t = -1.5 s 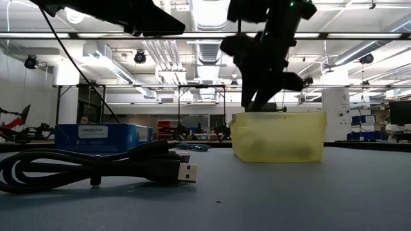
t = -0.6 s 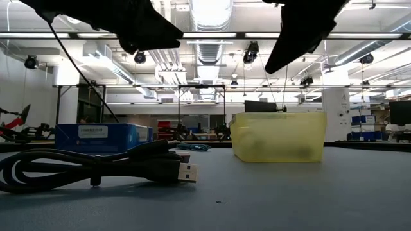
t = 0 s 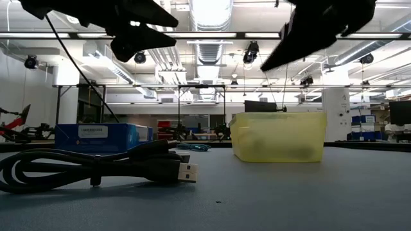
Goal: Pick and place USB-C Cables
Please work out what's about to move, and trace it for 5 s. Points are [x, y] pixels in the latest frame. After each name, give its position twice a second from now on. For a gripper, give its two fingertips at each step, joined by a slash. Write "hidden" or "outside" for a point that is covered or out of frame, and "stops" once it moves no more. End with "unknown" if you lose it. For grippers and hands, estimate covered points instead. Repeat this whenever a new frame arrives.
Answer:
coiled black USB cable: [96, 167] [96, 167] [96, 167] [96, 167] [96, 167] [98, 166] [102, 164] [96, 146] [140, 44] [172, 1] hidden
robot's left gripper: [174, 40]/[175, 24] [176, 31]/[177, 11] [190, 54]/[193, 33] [170, 81]/[174, 59] [130, 108]/[131, 83] [108, 158]/[96, 151] [98, 185]/[88, 188] [81, 174]/[79, 174] [160, 47]/[159, 47] outside outside
robot's right gripper: [263, 68]/[262, 69] [268, 10]/[266, 14] [276, 10]/[274, 13] outside outside outside outside outside outside [286, 10]/[283, 13] [267, 1]/[265, 5]

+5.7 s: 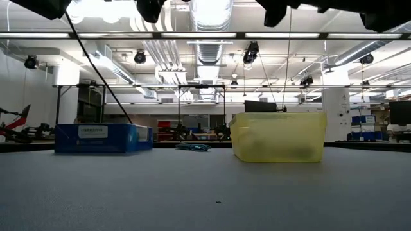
coiled black USB cable: [186, 0] [189, 1] [192, 2] [194, 2] [194, 3] [194, 3] [195, 3] [196, 3] [207, 5] [234, 8] [259, 30]
robot's left gripper: outside outside outside outside outside outside outside outside [204, 7]/outside [189, 17]/[190, 6] [184, 15]/[184, 5]
robot's right gripper: outside outside outside outside outside outside outside outside outside outside [250, 30]/[251, 32]

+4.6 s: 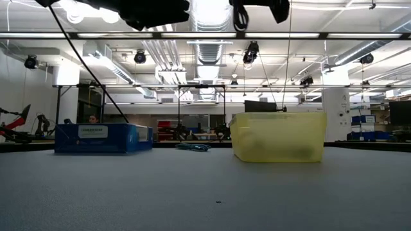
coiled black USB cable: [240, 9] [264, 35] [288, 80] [281, 88] [277, 98] [276, 108] [275, 119] [275, 129] [275, 139] [275, 143] [275, 144]
robot's left gripper: [186, 16]/[187, 7] [184, 15]/[184, 5] [184, 16]/[184, 6] [184, 16]/[183, 6] [184, 16]/[183, 6] [183, 20]/[182, 11] stops
robot's right gripper: outside [253, 39]/[254, 41] [277, 87]/[279, 88] [271, 97]/[273, 98] [269, 105]/[272, 105] [266, 119]/[269, 119] [271, 124]/[273, 124] [266, 132]/[268, 133] [270, 150]/[272, 150] [268, 149]/[273, 149] [266, 139]/[281, 142]

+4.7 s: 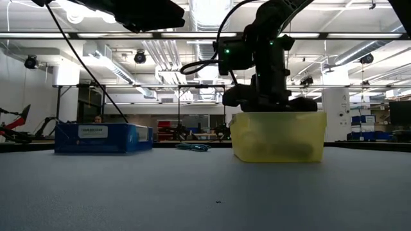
robot's left gripper: [182, 22]/[181, 13] [182, 22]/[181, 13] [182, 22]/[182, 13] [181, 25]/[182, 11] [182, 25]/[184, 6] [189, 27]/[195, 10] [196, 50]/[207, 38] [197, 86]/[199, 86] [195, 114]/[190, 120] [192, 132]/[188, 137] [192, 142]/[188, 148]
robot's right gripper: [266, 148]/[276, 149] [264, 123]/[279, 127] [264, 72]/[274, 79] [281, 61]/[284, 63] outside [264, 19]/[264, 19] [284, 29]/[284, 30] [289, 26]/[289, 26] stops

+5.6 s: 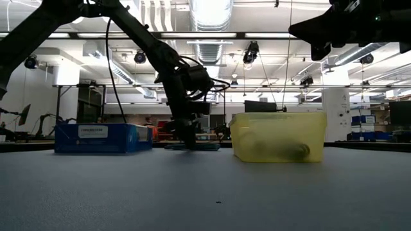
bundled teal cable: [192, 147] [199, 80] [206, 12] [194, 6] [196, 5] [200, 6] [200, 7] [200, 7] [199, 7] [199, 7] [205, 9]
robot's left gripper: [190, 146]/[190, 147] [205, 96]/[205, 96] [209, 7]/[209, 7] outside outside outside outside outside outside outside outside
robot's right gripper: [289, 29]/[288, 29] [289, 28]/[288, 29] [286, 37]/[286, 37] [282, 49]/[282, 49] [279, 55]/[279, 55] [282, 36]/[282, 36] [264, 4]/[264, 5] [235, 2]/[235, 3] [230, 1]/[229, 1] outside/[224, 4] outside/[223, 8]

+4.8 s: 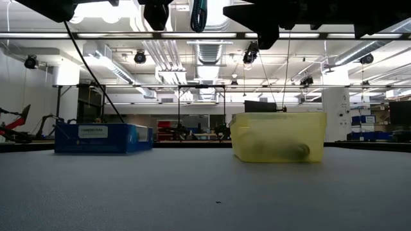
bundled teal cable: [199, 8] [214, 10] [227, 12] [230, 11] [233, 12] [248, 15] [265, 17] [272, 20] [283, 32] [293, 43] [300, 50]
robot's left gripper: outside outside outside outside outside [209, 10]/outside [190, 11]/outside stops
robot's right gripper: outside/[223, 10] outside/[223, 10] outside/[223, 11] [224, 2]/[223, 7] [223, 4]/[223, 5] [241, 16]/[241, 18] [265, 15]/[265, 17] [264, 22]/[264, 23] [283, 43]/[283, 43] [299, 52]/[300, 53] [305, 56]/[306, 57]

